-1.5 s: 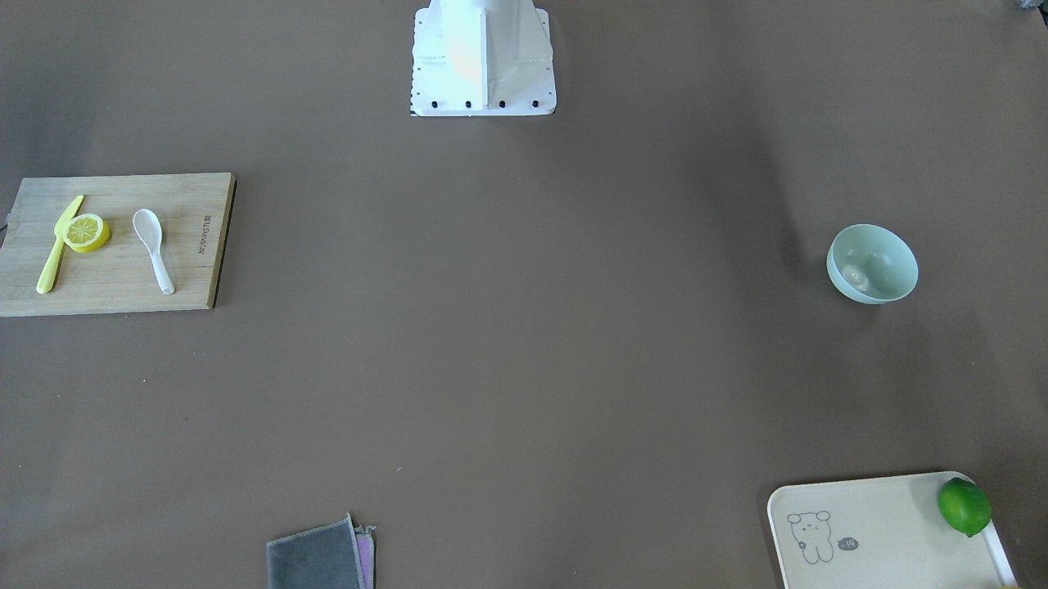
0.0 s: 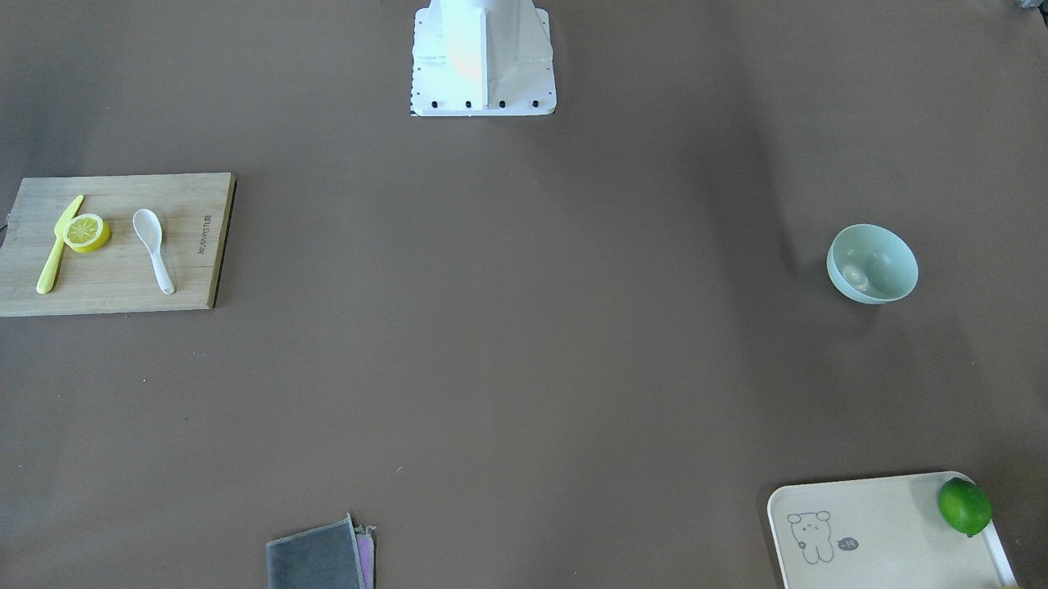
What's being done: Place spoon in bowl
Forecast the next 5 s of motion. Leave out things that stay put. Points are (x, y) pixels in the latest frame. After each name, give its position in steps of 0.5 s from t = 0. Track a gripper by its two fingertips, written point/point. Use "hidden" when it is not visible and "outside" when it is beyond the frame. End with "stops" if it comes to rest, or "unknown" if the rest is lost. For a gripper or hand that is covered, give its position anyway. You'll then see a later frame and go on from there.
light green bowl: (871, 263) (871, 263) (871, 263) (871, 263) (871, 263) (871, 263) (871, 263) (868, 262) (859, 257) (833, 252) (716, 242)
robot's left gripper: outside outside outside (1033, 223)/(974, 208) (996, 255)/(940, 240) (963, 268)/(914, 252) (942, 280)/(899, 266) (929, 281)/(890, 268) (916, 279)/(895, 271) (890, 264)/(888, 263) (778, 262)/(776, 261)
robot's right gripper: outside outside outside outside outside outside outside outside outside outside (20, 227)/outside

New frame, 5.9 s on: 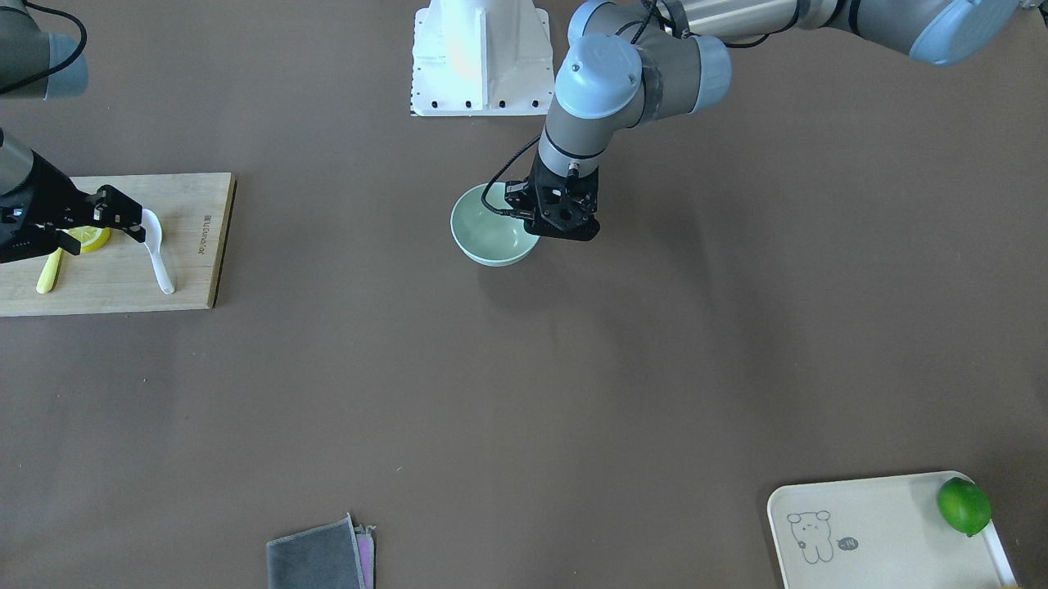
white spoon: (152, 245) (152, 245) (152, 245) (152, 245) (161, 246) (169, 246) (178, 247) (288, 232) (407, 215) (450, 220) (463, 230)
robot's left gripper: (545, 231)/(543, 230) (529, 230)/(527, 230) (528, 230)/(526, 229) (528, 229)/(526, 229) (528, 229)/(526, 229) (528, 230)/(526, 229) (561, 224)/(519, 217) (652, 227)/(595, 213) (740, 240)/(682, 224) (759, 243)/(701, 227) (761, 244)/(703, 228)
robot's right gripper: (135, 238)/(74, 249) (165, 245)/(107, 257) (181, 246)/(130, 259) (182, 250)/(140, 262) (172, 254)/(155, 259) (168, 250)/(156, 254) (193, 252)/(180, 255) (317, 247)/(306, 246) (410, 232)/(400, 229) (450, 233)/(440, 229) (473, 245)/(459, 238)

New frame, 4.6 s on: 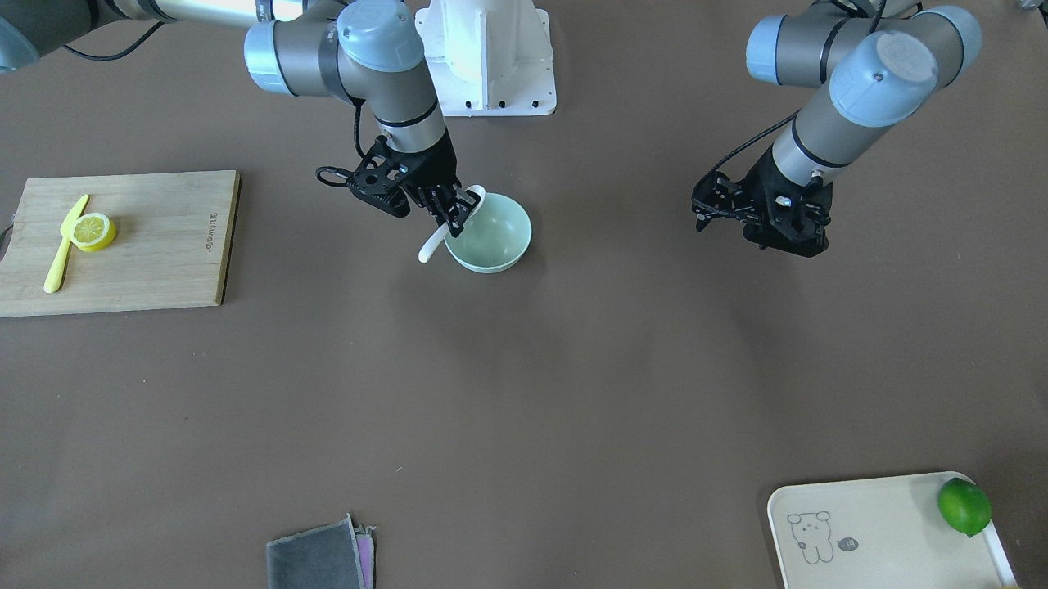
white spoon: (455, 221) (464, 231) (474, 241) stops
robot's left gripper: (759, 243)/(701, 227) (762, 244)/(704, 229) (802, 246)/(743, 231) (915, 244)/(852, 228) (1027, 240)/(962, 221) outside/(1033, 214) outside outside outside stops
robot's right gripper: (456, 235)/(446, 231) (475, 246)/(457, 237) (435, 221)/(385, 203) (292, 207)/(231, 200) (112, 204)/(42, 206) outside outside stops

